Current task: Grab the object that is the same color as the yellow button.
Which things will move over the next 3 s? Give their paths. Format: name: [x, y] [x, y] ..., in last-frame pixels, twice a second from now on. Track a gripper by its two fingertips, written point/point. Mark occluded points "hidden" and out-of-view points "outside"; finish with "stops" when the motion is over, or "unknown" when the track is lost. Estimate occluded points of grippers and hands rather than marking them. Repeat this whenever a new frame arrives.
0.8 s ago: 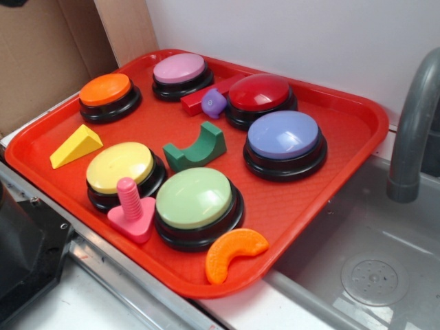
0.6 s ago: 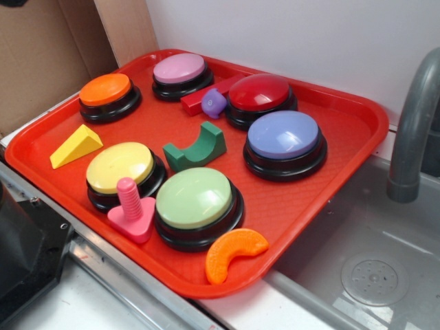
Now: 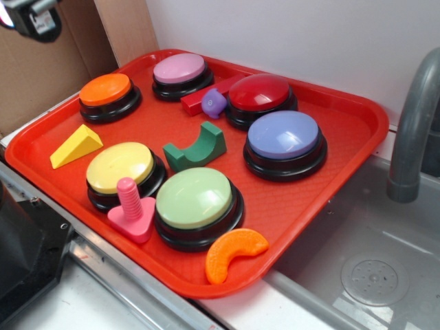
yellow wedge block: [77, 146] [77, 146] [77, 146] [73, 149] [69, 134] [76, 101] [105, 52]
robot's right gripper: [20, 28]/[51, 37] [45, 71]/[76, 81] [61, 111]/[94, 126] [75, 143]/[105, 153] [76, 144]/[100, 153] [80, 103]/[109, 110] [131, 37]/[161, 38]

